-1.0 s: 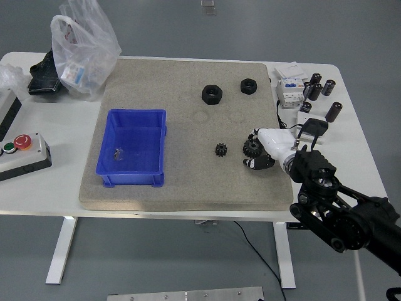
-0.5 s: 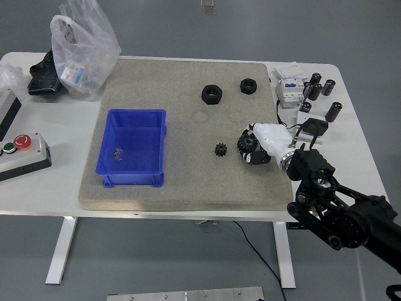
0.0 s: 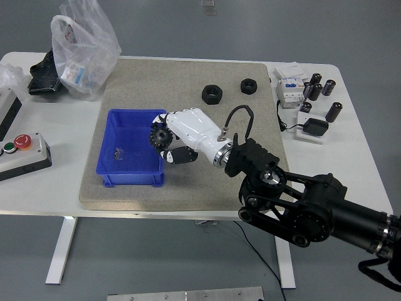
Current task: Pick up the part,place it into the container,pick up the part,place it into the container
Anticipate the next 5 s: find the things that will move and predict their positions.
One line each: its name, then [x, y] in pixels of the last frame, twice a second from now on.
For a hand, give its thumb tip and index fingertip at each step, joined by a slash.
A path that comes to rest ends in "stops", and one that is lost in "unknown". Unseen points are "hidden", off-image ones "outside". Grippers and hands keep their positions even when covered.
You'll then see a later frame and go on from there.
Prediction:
large black gear: [161, 137] [134, 156] [138, 165] [155, 161] [160, 160] [160, 160] [160, 160] [160, 160] hidden [160, 160] [160, 160]
small black gear: hidden [221, 150] [221, 150] [221, 150] [221, 150] [221, 150] [217, 145] [158, 138] [138, 149] [123, 152] [124, 152]
white and black robot hand: [160, 150]/[153, 128] [135, 165]/[124, 138] [139, 163]/[127, 130] [178, 138]/[177, 98] [204, 159]/[208, 115] [216, 157]/[214, 139] [213, 150]/[211, 139] [155, 145]/[150, 132] [147, 147]/[140, 127] [157, 125]/[150, 97] [222, 118]/[220, 103]

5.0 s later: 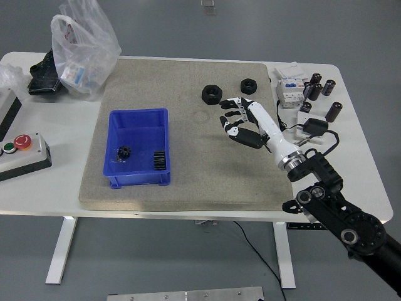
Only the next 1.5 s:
white and black robot hand: [222, 118]/[220, 103] [293, 137]/[273, 132] stops

